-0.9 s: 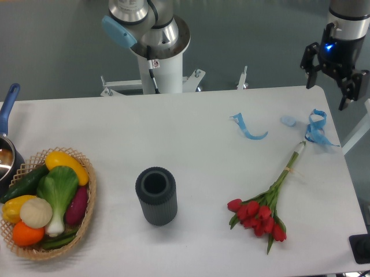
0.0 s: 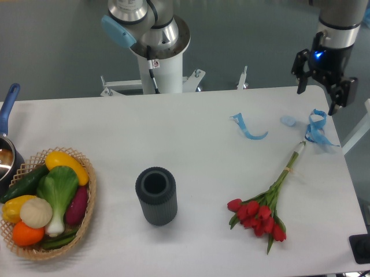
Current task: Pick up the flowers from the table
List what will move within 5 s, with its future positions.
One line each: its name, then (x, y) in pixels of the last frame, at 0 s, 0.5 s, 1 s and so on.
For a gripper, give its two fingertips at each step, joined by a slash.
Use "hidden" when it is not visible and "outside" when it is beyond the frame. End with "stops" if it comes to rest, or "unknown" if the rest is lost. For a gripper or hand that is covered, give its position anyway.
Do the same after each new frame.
bouquet of red tulips: (267, 202) (267, 202) (267, 202) (267, 202) (267, 202) (267, 202) (267, 202) (264, 201) (264, 199) (266, 200) (254, 199)
gripper: (330, 111)/(301, 92) (310, 126)/(281, 109) (283, 152)/(255, 133) (285, 175)/(257, 158) (285, 187)/(258, 170) (289, 189)/(261, 173) (286, 191)/(259, 176) (279, 193)/(255, 180) (274, 191)/(264, 186) (277, 190)/(271, 187) (264, 192)/(256, 188)

